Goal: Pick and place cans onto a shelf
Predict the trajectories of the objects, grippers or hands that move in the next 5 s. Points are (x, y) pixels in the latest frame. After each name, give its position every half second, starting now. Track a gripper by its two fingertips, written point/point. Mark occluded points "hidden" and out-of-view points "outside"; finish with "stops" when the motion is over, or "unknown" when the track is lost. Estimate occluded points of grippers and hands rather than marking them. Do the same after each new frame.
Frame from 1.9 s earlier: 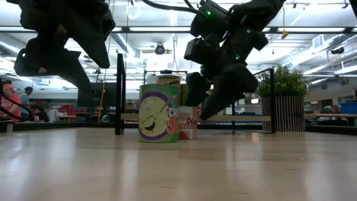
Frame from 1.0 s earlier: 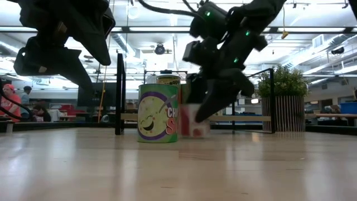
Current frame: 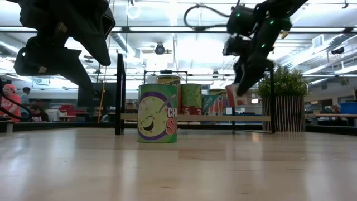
pink diced tomatoes can: (239, 95) (238, 104) stops
green chicken soup can: (158, 113) (158, 113) (158, 113) (158, 113) (158, 113) (158, 113) (159, 113) (157, 113) (149, 72) (140, 71) (138, 83)
robot's left gripper: (90, 88)/(107, 65) (87, 88)/(104, 65) (83, 87)/(100, 63) (112, 85)/(127, 65) (115, 98)/(132, 83) (112, 121)/(130, 109) (124, 114)/(139, 103) (125, 102)/(138, 92) (96, 72)/(105, 63) (82, 58)/(89, 49) (74, 58)/(81, 50)
robot's right gripper: (238, 95)/(233, 94) (239, 105)/(234, 102) (228, 79)/(223, 78) (199, 46)/(189, 56) (202, 84)/(182, 91) (183, 94)/(167, 98) (164, 93)/(155, 97) (155, 96)/(150, 98) (147, 51)/(148, 54) (138, 68)/(141, 62) (133, 74)/(137, 68)

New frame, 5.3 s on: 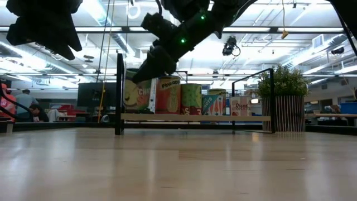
green chicken soup can: (138, 90) (139, 92) (140, 95) (142, 96) stops
robot's left gripper: (74, 58)/(81, 50) (75, 58)/(82, 49) (77, 54)/(85, 45) (78, 54)/(85, 44) (80, 54)/(87, 44) (86, 51)/(94, 42) (86, 51)/(94, 42) (86, 51)/(94, 42) (86, 51)/(94, 42) (87, 51)/(94, 42) (92, 53)/(100, 44)
robot's right gripper: (133, 80)/(137, 73) (135, 85)/(138, 77) (135, 83)/(139, 73) (138, 79)/(142, 65) (163, 45)/(168, 43) (198, 70)/(200, 68) (229, 93)/(228, 91) (231, 99)/(228, 96) (223, 93)/(220, 89) (204, 76)/(208, 76) (202, 83)/(209, 84)

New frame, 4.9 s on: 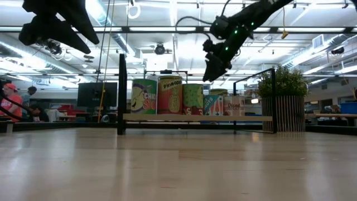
yellow-green tomatoes can: (218, 102) (218, 102) (218, 102) (218, 101) (216, 100) (220, 100) (225, 100) stops
robot's left gripper: (90, 52)/(98, 43) (93, 53)/(101, 44) (91, 54)/(99, 45) (85, 53)/(93, 43) (93, 44)/(100, 31) (92, 44)/(100, 31) (96, 38)/(103, 24) (122, 16)/(129, 1) outside outside outside
robot's right gripper: (203, 81)/(209, 81) (200, 86)/(209, 87) (203, 92)/(213, 95) (207, 93)/(217, 97) (203, 86)/(213, 89) (204, 91)/(212, 92) (204, 85)/(212, 87) (194, 37)/(197, 48) outside/(196, 13) (214, 11)/(214, 35) (220, 10)/(219, 35)

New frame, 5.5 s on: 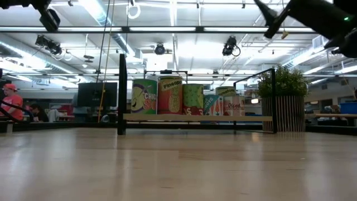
robot's left gripper: outside outside outside (86, 12)/(86, 12) (90, 35)/(90, 35) (90, 40)/(90, 40) stops
robot's right gripper: outside/(251, 2) outside outside/(271, 13) (273, 7)/(266, 35) (265, 47)/(267, 66) (266, 70)/(269, 73) stops

